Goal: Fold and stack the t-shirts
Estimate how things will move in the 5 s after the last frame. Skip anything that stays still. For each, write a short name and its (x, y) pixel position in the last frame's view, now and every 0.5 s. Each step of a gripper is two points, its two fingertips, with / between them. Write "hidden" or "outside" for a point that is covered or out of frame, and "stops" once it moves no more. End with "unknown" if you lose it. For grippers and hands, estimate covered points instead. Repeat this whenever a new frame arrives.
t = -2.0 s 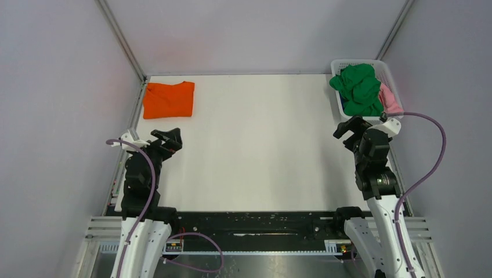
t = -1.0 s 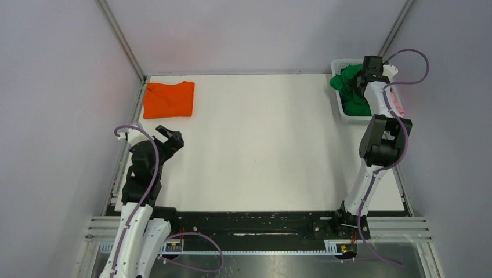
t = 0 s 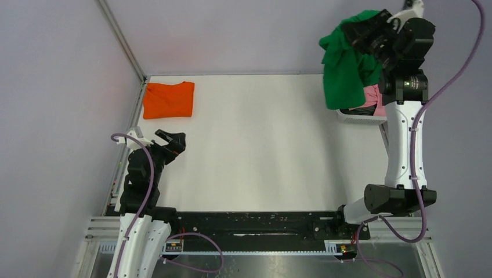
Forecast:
green t-shirt: (350, 60) (245, 93) (270, 147) (271, 147) (271, 147) (271, 147) (269, 148) (254, 149) (266, 143) (256, 149) (247, 155)
robot's left gripper: (167, 145)/(183, 133) (171, 152)/(186, 139) (183, 157)/(197, 144) (205, 164)/(220, 152) (218, 154)/(229, 147) (226, 151)/(226, 151) (219, 153)/(219, 153) (199, 134)/(199, 133) (148, 111)/(149, 111) (141, 115)/(142, 115) (181, 115)/(182, 115)
robot's right gripper: (344, 25)/(345, 26) (275, 54)/(276, 53) (310, 139)/(328, 151) (292, 144)/(311, 149) (234, 156)/(250, 146) (238, 156)/(245, 150) (255, 147)/(256, 146) (300, 123)/(301, 123) (357, 108)/(358, 106) (364, 102)/(365, 100) (301, 87)/(302, 87)

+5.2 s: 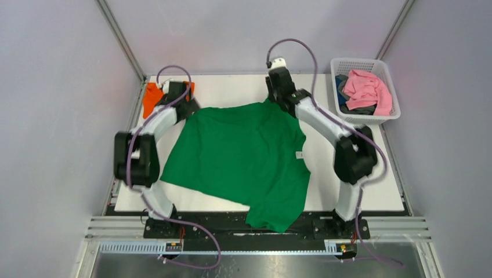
green t-shirt: (242, 158) (242, 158) (242, 158) (245, 151) (253, 136) stops
robot's left gripper: (180, 118)/(195, 109) (186, 125)/(203, 114) (192, 158)/(209, 147) (200, 158)/(215, 147) (207, 142)/(221, 130) (174, 160)/(190, 146) (172, 179)/(184, 168) (180, 167)/(187, 161) (186, 156)/(187, 156) (188, 154)/(188, 154) (188, 160)/(189, 160)
robot's right gripper: (275, 93)/(283, 91) (271, 109)/(292, 107) (273, 167)/(292, 169) (270, 151)/(287, 157) (282, 120)/(298, 129) (300, 132)/(319, 140) (304, 151)/(323, 159) (305, 152)/(323, 159) (306, 152)/(325, 159) (300, 160)/(319, 166) (284, 186)/(301, 186)

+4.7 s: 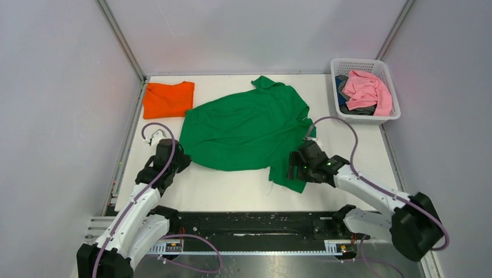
green t-shirt: (254, 133) (254, 134) (249, 136) (242, 138) (256, 158) (251, 174) (251, 166) (251, 162) (251, 167) (251, 171) (251, 171)
robot's left gripper: (187, 158)/(188, 157) (188, 160)/(189, 160) (186, 151)/(187, 150) (156, 114)/(156, 114) (107, 118)/(107, 118) (165, 100)/(165, 100) (189, 113)/(190, 112) (195, 103)/(195, 103) (190, 120)/(190, 120) (185, 131)/(188, 129) (182, 133)/(198, 120)
robot's right gripper: (287, 176)/(306, 178) (286, 186)/(302, 186) (298, 173)/(298, 173) (333, 112)/(333, 112) (430, 88)/(430, 88) (347, 91)/(347, 91) (308, 100)/(308, 100) (298, 100)/(298, 100) (309, 123)/(309, 123) (295, 172)/(301, 173) (285, 168)/(307, 169)

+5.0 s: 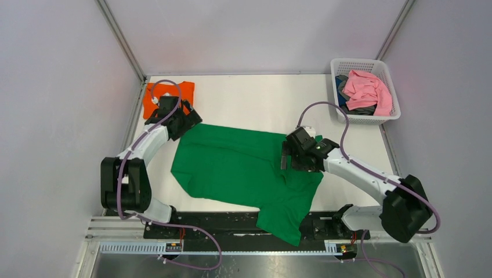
green t-shirt: (251, 171) (249, 168) (252, 155) (255, 149) (255, 149) (255, 149) (255, 149) (255, 149) (255, 149) (255, 150) (254, 156)
robot's left gripper: (184, 133)/(201, 120) (194, 138)/(210, 126) (195, 131)/(210, 119) (188, 151)/(206, 141) (186, 169)/(204, 164) (189, 168)/(199, 165) (191, 169)/(192, 169) (190, 168)/(190, 167) (188, 170)/(188, 170) (183, 173)/(183, 173) (180, 178)/(180, 178)
robot's right gripper: (284, 166)/(306, 168) (284, 154)/(302, 162) (288, 127)/(305, 136) (306, 150)/(325, 159) (306, 150)/(324, 159) (306, 150)/(324, 159) (307, 153)/(323, 162) (295, 195)/(312, 197) (292, 204)/(308, 205) (302, 205)/(302, 205) (305, 215)/(305, 215)

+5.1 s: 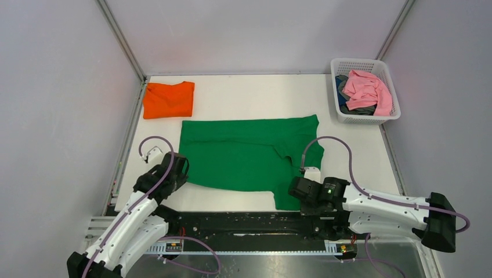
green t-shirt: (254, 157) (251, 152) (249, 146) (248, 144) (248, 143) (248, 141) (250, 148) (252, 162) (251, 162) (252, 158) (259, 139)
robot's left gripper: (180, 179)/(180, 178) (183, 164)/(183, 164) (180, 154)/(180, 154) (181, 145)/(181, 144) (173, 143)/(189, 128) (196, 130)/(212, 117) (215, 151)/(229, 138) (233, 177)/(250, 169) (208, 178)/(227, 169) (206, 179)/(226, 170) (216, 178)/(235, 172)
robot's right gripper: (303, 211)/(303, 211) (302, 176)/(302, 176) (304, 152)/(304, 152) (295, 132)/(296, 132) (279, 128)/(299, 132) (280, 151)/(299, 158) (278, 128)/(295, 137) (270, 97)/(287, 103) (258, 173)/(278, 171) (255, 161)/(275, 162) (262, 137)/(281, 139)

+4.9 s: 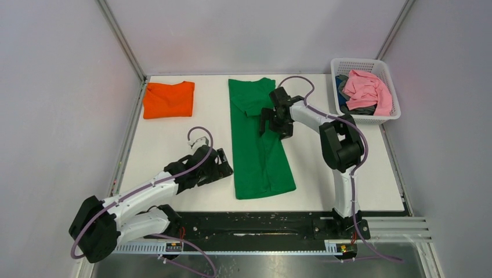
green t-shirt: (259, 139) (259, 139) (261, 145) (263, 153) (265, 156) (265, 148) (265, 139) (265, 134) stops
robot's left gripper: (212, 178)/(232, 171) (225, 194)/(242, 190) (239, 198)/(245, 196) (241, 197)/(241, 196) (236, 214)/(236, 214) (241, 182)/(242, 182) (243, 155)/(244, 155) (243, 145)/(245, 145) (232, 133)/(250, 127) (228, 172)/(245, 167) (240, 174)/(245, 172)
robot's right gripper: (261, 136)/(280, 138) (281, 166)/(300, 170) (283, 180)/(293, 183) (287, 193)/(287, 194) (286, 212)/(287, 212) (282, 191)/(282, 191) (285, 162)/(286, 162) (286, 147)/(286, 148) (285, 131)/(299, 140) (292, 167)/(307, 176) (291, 170)/(300, 176)

